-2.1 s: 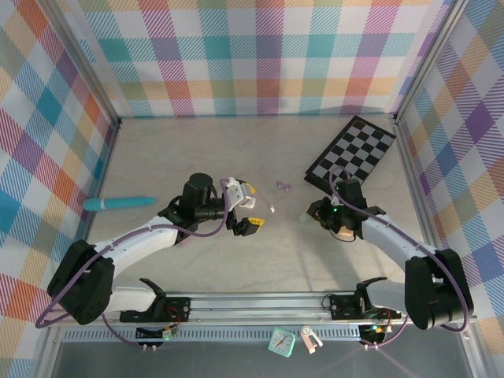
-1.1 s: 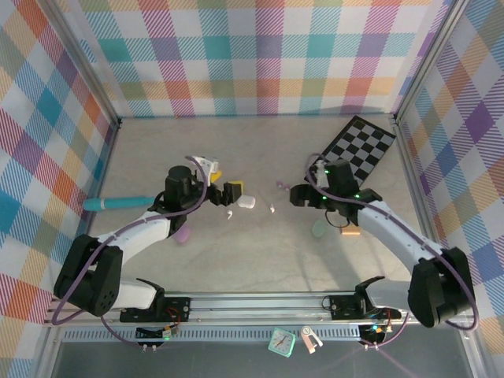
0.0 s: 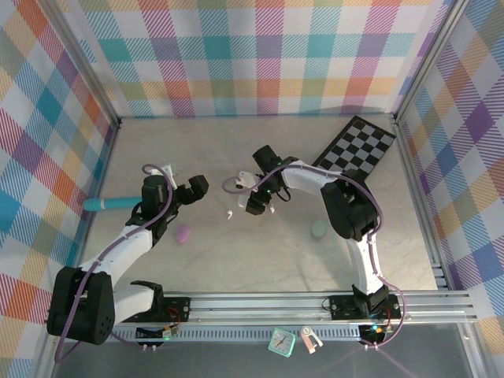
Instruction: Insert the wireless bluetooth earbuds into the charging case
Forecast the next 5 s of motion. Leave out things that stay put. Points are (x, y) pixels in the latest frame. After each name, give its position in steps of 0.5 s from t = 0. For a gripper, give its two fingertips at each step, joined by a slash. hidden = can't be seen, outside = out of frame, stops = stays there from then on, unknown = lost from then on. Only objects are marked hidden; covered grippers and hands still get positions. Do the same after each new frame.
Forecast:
white charging case: (247, 202) (247, 202) (247, 202) (247, 202) (249, 192) (251, 191) (251, 190) (251, 189) (254, 187) (258, 190) (257, 191)
robot's left gripper: (181, 186)/(203, 179) (181, 186)/(202, 179) (182, 187)/(204, 180) (187, 189)/(208, 183) (223, 192)/(235, 188) (247, 197)/(250, 196) (249, 195)/(252, 194) (251, 193)/(252, 193) (258, 190)/(258, 193) (262, 193)/(262, 198) (261, 187)/(262, 193)
robot's right gripper: (248, 210)/(253, 192) (249, 209)/(252, 195) (248, 208)/(250, 195) (249, 208)/(251, 199) (253, 200)/(255, 191) (251, 198)/(253, 188) (251, 199)/(254, 189) (253, 204)/(259, 186) (267, 194)/(269, 180) (265, 192)/(268, 180) (267, 191)/(273, 176)

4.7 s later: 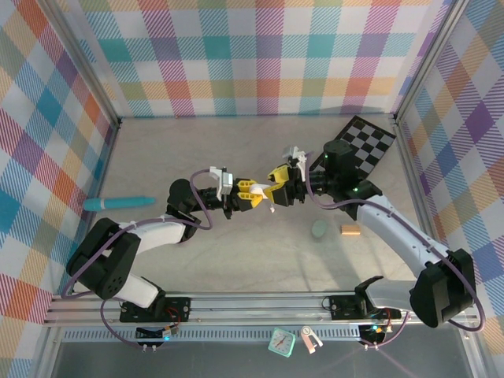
white charging case: (259, 191) (255, 192) (251, 193) (247, 194) stops
white earbud: (272, 209) (272, 209) (272, 209) (272, 209) (272, 209) (273, 210) (273, 216) hidden (273, 218) (270, 219) (268, 222)
robot's left gripper: (262, 190)/(262, 195) (260, 190)/(261, 195) (258, 195)/(259, 200) (246, 196)/(248, 202) stops
robot's right gripper: (265, 192)/(268, 179) (268, 185)/(275, 171) (270, 182)/(279, 167) (284, 178)/(297, 179) (258, 196)/(271, 197) (256, 202)/(269, 201) (262, 211)/(275, 211) (265, 220)/(278, 220) (262, 211)/(275, 210) (258, 217)/(270, 216) (257, 226)/(269, 224)

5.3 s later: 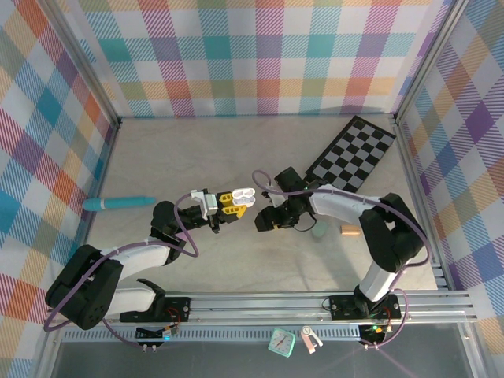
white charging case: (244, 197) (244, 197) (244, 198) (243, 198) (243, 198) (243, 198) (243, 198) (237, 198) stops
white earbud: hidden (270, 224) (269, 231) (269, 235) (268, 236) (266, 239) (263, 243) (262, 244) (262, 244) (261, 249) (261, 250)
robot's left gripper: (243, 199)/(245, 204) (243, 199)/(245, 204) (243, 199)/(245, 205) (243, 199)/(244, 205) (243, 199)/(244, 205) (243, 199)/(244, 205) (243, 199)/(244, 205) (237, 200)/(238, 205) stops
robot's right gripper: (258, 229)/(270, 227) (255, 216)/(268, 214) (257, 226)/(268, 225) (256, 230)/(266, 229) (259, 232)/(271, 231) (254, 236)/(265, 236) (248, 239)/(258, 239) (252, 232)/(262, 229) (252, 241)/(260, 239) (255, 246)/(262, 244) (258, 248)/(265, 246)

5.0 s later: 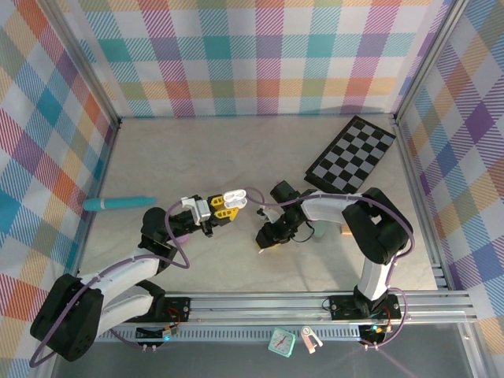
white charging case: (235, 199) (235, 199) (235, 199) (237, 199) (245, 198) (251, 197) (251, 198) (251, 198) (251, 198) (245, 196) (234, 193)
white earbud: (261, 250) (261, 250) (263, 246) (273, 227) (279, 198) (268, 190) (260, 194) (254, 196) (251, 197) (247, 197) (238, 195)
robot's left gripper: (235, 201)/(237, 206) (235, 201)/(237, 206) (235, 201)/(237, 206) (236, 201)/(238, 207) (244, 201)/(246, 206) (251, 200)/(252, 205) (252, 203)/(253, 208) (251, 201)/(253, 206) (251, 201)/(252, 206) (245, 199)/(247, 204) (233, 194)/(236, 199)
robot's right gripper: (258, 248)/(265, 247) (258, 248)/(263, 247) (260, 247)/(264, 246) (275, 225)/(278, 223) (281, 194)/(285, 191) (267, 194)/(270, 190) (260, 196)/(262, 192) (260, 198)/(262, 194) (256, 205)/(259, 196) (268, 193)/(277, 182) (259, 192)/(268, 192)

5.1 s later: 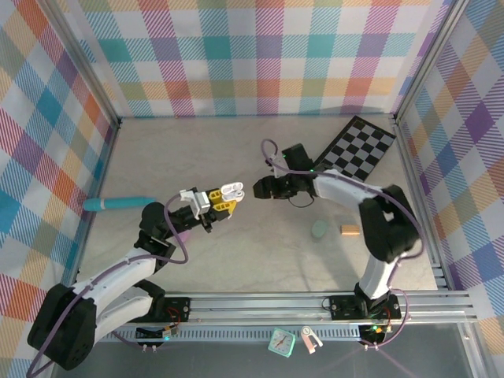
white earbud: (230, 214) (230, 214) (228, 218) (226, 220) (230, 219) (249, 214) (270, 206) hidden (270, 208) stops
robot's right gripper: (253, 194)/(263, 194) (223, 206)/(233, 205) (221, 214)/(229, 213) (221, 217)/(228, 216) (224, 217)/(228, 216) (248, 204)/(253, 203) (268, 208)/(273, 206) (266, 203)/(277, 200) (258, 203)/(266, 200) (262, 209)/(269, 206) (265, 212)/(270, 210)

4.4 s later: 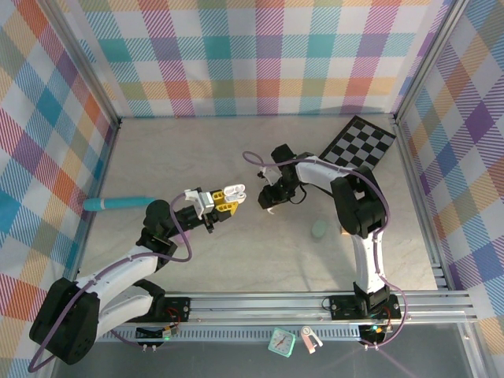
white earbud: (270, 210) (271, 209) (272, 207) (270, 203) (264, 194) (261, 188) hidden hidden hidden hidden (240, 198)
robot's left gripper: (234, 196)/(237, 201) (235, 196)/(237, 201) (235, 197)/(238, 202) (236, 196)/(239, 201) (242, 197)/(244, 202) (244, 196)/(246, 201) (244, 196)/(246, 201) (243, 193)/(245, 197) (242, 191)/(245, 195) (242, 188)/(245, 193) (246, 199)/(248, 204)
robot's right gripper: (262, 208)/(269, 205) (264, 212)/(270, 210) (267, 212)/(271, 211) (278, 194)/(281, 192) (274, 185)/(278, 182) (252, 190)/(255, 186) (240, 189)/(243, 184) (239, 188)/(243, 184) (237, 191)/(241, 185) (242, 191)/(249, 180) (241, 176)/(257, 161)

